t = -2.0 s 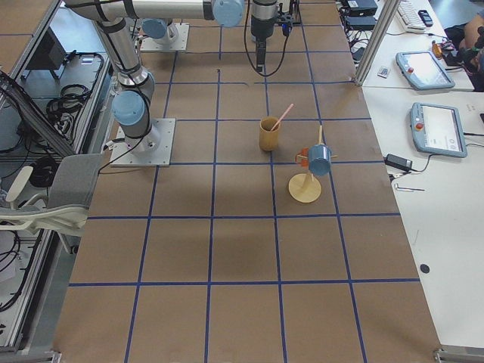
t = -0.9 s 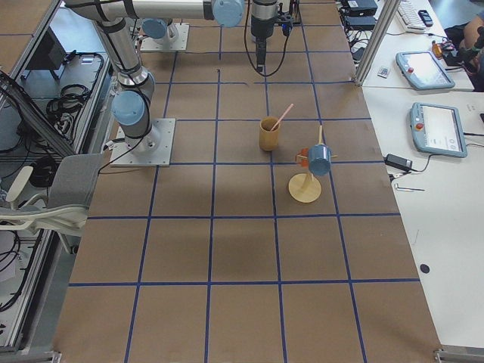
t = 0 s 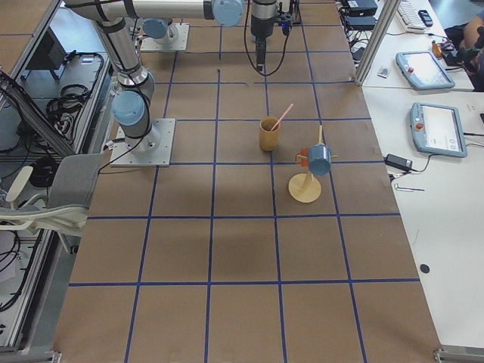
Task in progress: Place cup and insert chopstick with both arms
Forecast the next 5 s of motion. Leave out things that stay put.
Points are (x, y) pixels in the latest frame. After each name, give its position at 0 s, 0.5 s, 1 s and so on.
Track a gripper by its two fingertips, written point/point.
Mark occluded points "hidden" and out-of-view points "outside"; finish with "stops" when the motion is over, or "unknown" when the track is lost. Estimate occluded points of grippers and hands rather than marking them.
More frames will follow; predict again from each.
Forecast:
robot's left gripper: outside outside outside outside/(258, 6) (259, 11)/(261, 19) (256, 16)/(258, 24) (257, 20)/(257, 21) (265, 19)/(265, 20) (282, 34)/(283, 34) (292, 54)/(292, 54) (287, 60)/(288, 60)
robot's right gripper: (259, 56)/(259, 71) (259, 57)/(259, 71) (260, 57)/(260, 71) (269, 61)/(269, 75) (278, 77)/(279, 91) (282, 97)/(286, 110) (285, 103)/(288, 113) (288, 105)/(290, 112) (290, 108)/(290, 110) (292, 106)/(292, 107) (299, 100)/(299, 101)

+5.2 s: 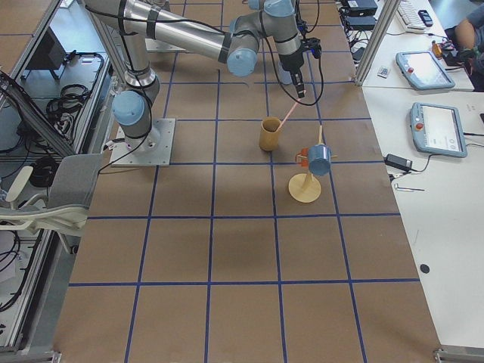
pink chopstick: (287, 116) (289, 104) (290, 84) (292, 65) (293, 57) (294, 49) (295, 49) (295, 55) (296, 61) (296, 65) (296, 67)
robot's left gripper: (285, 61)/(286, 61) (285, 51)/(288, 55) (278, 12)/(280, 20) outside outside outside stops
robot's right gripper: (302, 96)/(302, 98) (303, 87)/(304, 88) (305, 69)/(305, 71) (305, 40)/(305, 41) (299, 26)/(299, 28) (301, 23)/(301, 25) (304, 25)/(304, 26) (303, 27)/(304, 29) (303, 25)/(304, 32) (303, 22)/(306, 36) (284, 51)/(286, 65)

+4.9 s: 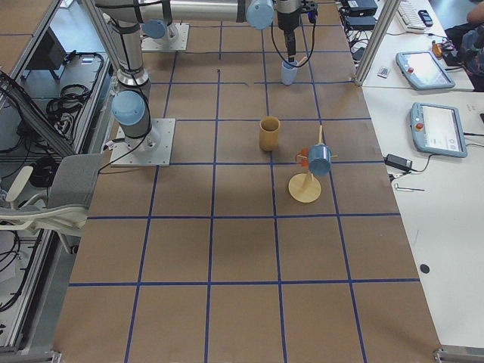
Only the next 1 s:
robot's right gripper: (289, 47)/(291, 61) (258, 57)/(260, 71) (252, 53)/(253, 69)

